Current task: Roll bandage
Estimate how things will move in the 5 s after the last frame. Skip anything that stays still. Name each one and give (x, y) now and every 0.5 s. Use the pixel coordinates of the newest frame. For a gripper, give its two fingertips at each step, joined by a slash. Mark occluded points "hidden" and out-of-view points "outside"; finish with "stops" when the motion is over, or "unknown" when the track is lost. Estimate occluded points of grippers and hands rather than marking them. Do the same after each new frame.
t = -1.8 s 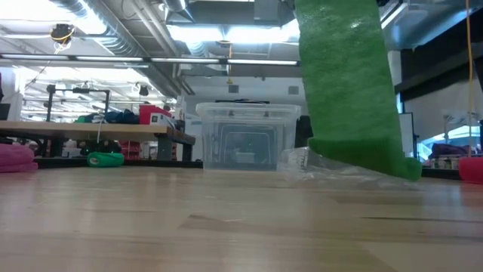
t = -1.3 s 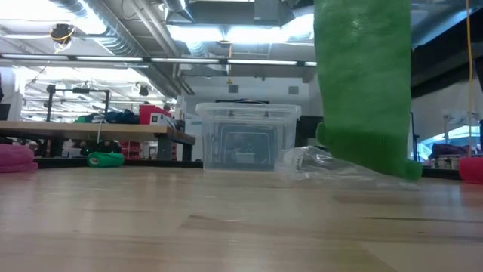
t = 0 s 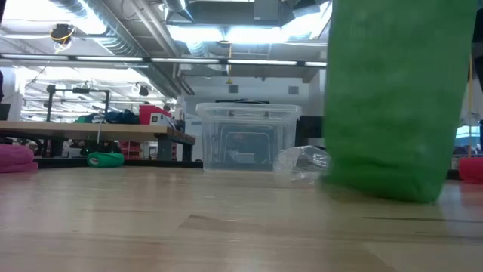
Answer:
green bandage: (394, 97) (401, 97) (408, 97) (416, 103) (408, 117) (389, 132) (390, 118) (385, 106) (384, 103) stops
robot's left gripper: outside outside outside outside (368, 14)/(369, 14) (362, 59)/(363, 58) (361, 49)/(362, 49) outside outside outside outside
robot's right gripper: outside outside outside outside (329, 22)/(325, 43) outside/(353, 7) outside outside outside/(468, 111) outside/(443, 126) (474, 98)/(429, 118)

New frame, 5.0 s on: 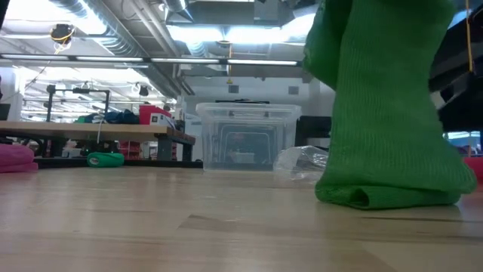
green bandage: (387, 102) (377, 63) (378, 30) (403, 34) (433, 46) (448, 44) (443, 41) (430, 63) (414, 111) (399, 118) (360, 106)
robot's left gripper: outside outside (351, 3)/(351, 3) outside (438, 18)/(442, 15) (440, 34)/(444, 31) (431, 14)/(434, 11) (435, 9)/(439, 5) outside outside outside
robot's right gripper: (474, 98)/(429, 118) outside outside outside outside outside (334, 17)/(335, 18) outside/(353, 12) (340, 12)/(343, 23) outside outside

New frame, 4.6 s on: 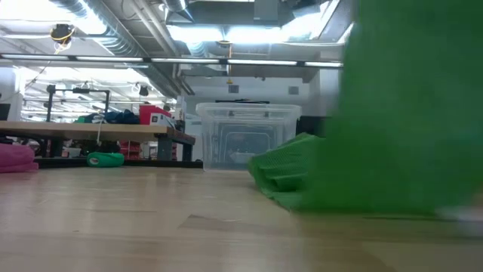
green bandage: (396, 117) (351, 103) (315, 91) (311, 85) (308, 86) (300, 105) (288, 90) (289, 85) (284, 82) stops

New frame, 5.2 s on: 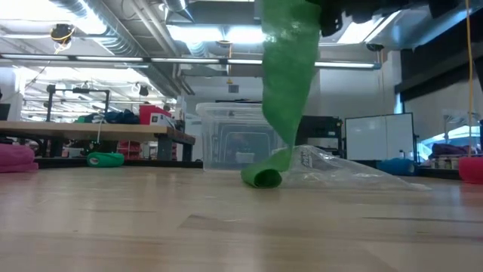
green bandage: (285, 82) (289, 76) (322, 71) (374, 81) hidden hidden hidden hidden hidden (357, 34) (438, 83)
clear plastic bag: (339, 169) (339, 169) (347, 169) (358, 169) (364, 168) stops
robot's left gripper: outside outside outside outside outside outside outside outside outside outside (457, 50)/(462, 46)
robot's right gripper: outside/(289, 9) outside outside outside outside outside outside outside (286, 4)/(287, 8) (290, 31)/(295, 47) (308, 23)/(308, 46)

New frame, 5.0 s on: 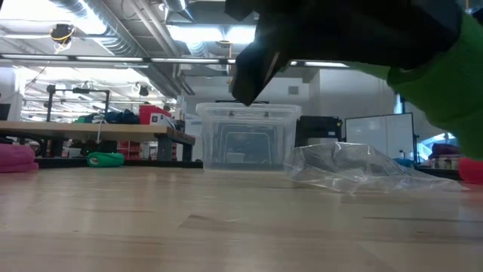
green bandage: (438, 83) (423, 98) (409, 113) (354, 107) (371, 130) (381, 144) (383, 133) (387, 118) (388, 115) (388, 114) (399, 109)
robot's left gripper: (457, 50)/(462, 46) outside outside outside outside outside outside outside outside outside outside
robot's right gripper: (308, 23)/(308, 46) outside/(306, 20) outside outside outside outside outside outside outside outside outside

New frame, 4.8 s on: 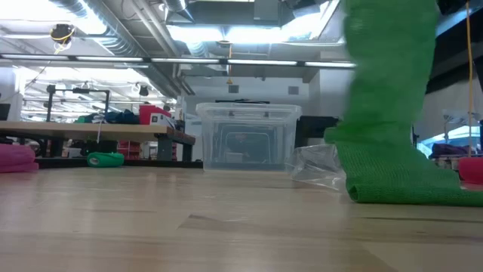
green bandage: (392, 112) (409, 107) (416, 110) (413, 112) (408, 111) (403, 110) (406, 108) (411, 106) (417, 104) (407, 107) hidden
robot's right gripper: outside outside outside outside/(471, 3) outside/(469, 19) outside outside outside outside outside outside

